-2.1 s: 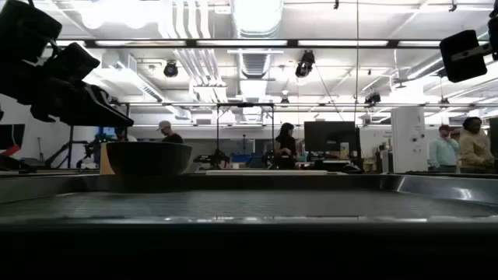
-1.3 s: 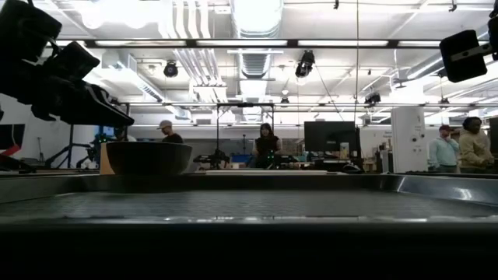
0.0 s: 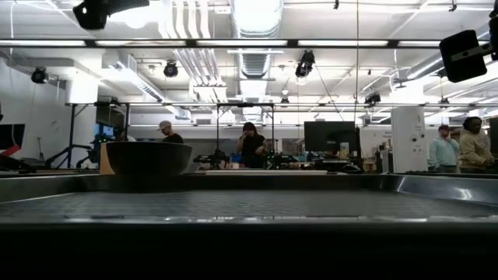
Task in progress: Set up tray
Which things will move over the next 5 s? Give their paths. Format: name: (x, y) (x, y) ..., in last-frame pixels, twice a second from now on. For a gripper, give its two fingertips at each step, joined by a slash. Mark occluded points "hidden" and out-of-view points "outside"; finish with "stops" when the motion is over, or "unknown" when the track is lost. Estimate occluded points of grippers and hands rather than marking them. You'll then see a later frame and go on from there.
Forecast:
robot's left gripper: (154, 8)/outside (138, 23)/(143, 18) (138, 56)/(144, 53) (132, 80)/(140, 80) (119, 112)/(132, 114) (122, 133)/(133, 136) (123, 135)/(134, 136) (122, 144)/(133, 146) (121, 151)/(132, 152) (124, 153)/(127, 153) (126, 149)/(126, 149)

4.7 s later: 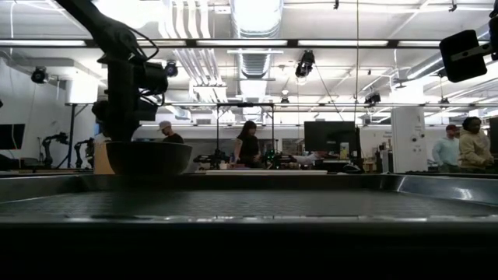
peach cup: (113, 161) (119, 145) (143, 113) (154, 82) (145, 81) (136, 101) (128, 125) (120, 147) (117, 154) (115, 153) (111, 152)
robot's left gripper: (124, 153)/(125, 153) (124, 144)/(124, 144) (154, 102)/(154, 102) (168, 65)/(168, 65) (155, 49)/(155, 49) (170, 86)/(170, 86) (155, 105)/(155, 105) (147, 132)/(147, 132) (143, 138)/(143, 138) (140, 137)/(142, 136) (144, 113)/(150, 110)

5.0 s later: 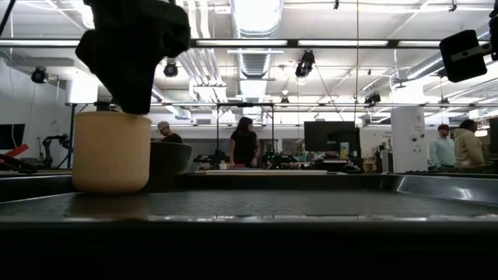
robot's left gripper: (144, 113)/(150, 110) (148, 80)/(159, 72) (151, 98)/(166, 90) (159, 122)/(172, 117) (174, 137)/(185, 135) (174, 147)/(185, 147) (210, 119)/(224, 114) (213, 126)/(226, 118) (207, 151)/(221, 143) (201, 160)/(215, 153) (202, 170)/(216, 163)

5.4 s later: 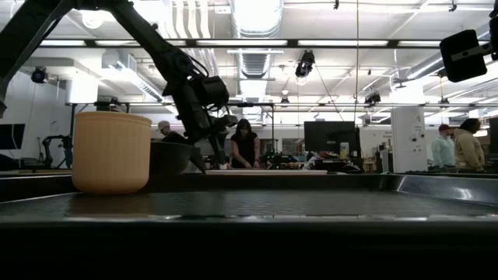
white plate: (266, 175) (266, 175) (266, 175) (266, 175) (266, 175) (272, 167) (280, 158) (290, 133) (305, 85) (320, 37) (305, 18)
robot's left gripper: (210, 170)/(224, 162) (207, 174)/(221, 167) (205, 179)/(219, 173) (209, 177)/(223, 170) (211, 179)/(219, 175) (215, 179)/(216, 179) (225, 165)/(225, 165) (238, 132)/(238, 132) (234, 87)/(234, 87) (242, 59)/(242, 59) (238, 15)/(238, 15)

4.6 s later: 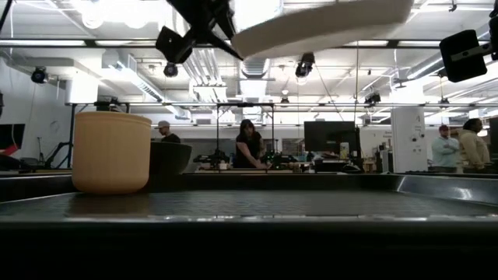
white plate: (323, 27) (300, 16) (278, 5) (275, 3) (286, 7) (269, 13) (245, 29) (218, 92) (198, 142) (191, 148) (183, 153)
robot's left gripper: (244, 51)/(244, 51) (234, 9)/(234, 9) (204, 14)/(204, 14) (190, 17)/(190, 17) (147, 32)/(147, 31) (141, 36)/(141, 36) (105, 68)/(105, 68) (78, 88)/(78, 88) (59, 102)/(59, 102) (58, 108)/(58, 108) (57, 111)/(57, 111)

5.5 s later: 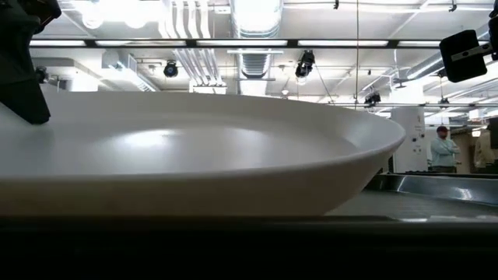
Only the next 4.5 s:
white plate: (175, 158) (169, 159) (162, 157) (163, 166) (169, 183) (173, 194) stops
robot's left gripper: (46, 116)/(46, 116) (41, 118)/(41, 118) (37, 122)/(38, 122) (28, 128)/(47, 115) (39, 50)/(56, 28) (96, 4)/outside (146, 53)/(156, 42) (161, 96)/(170, 91) (172, 111)/(178, 106) (169, 123)/(180, 115)

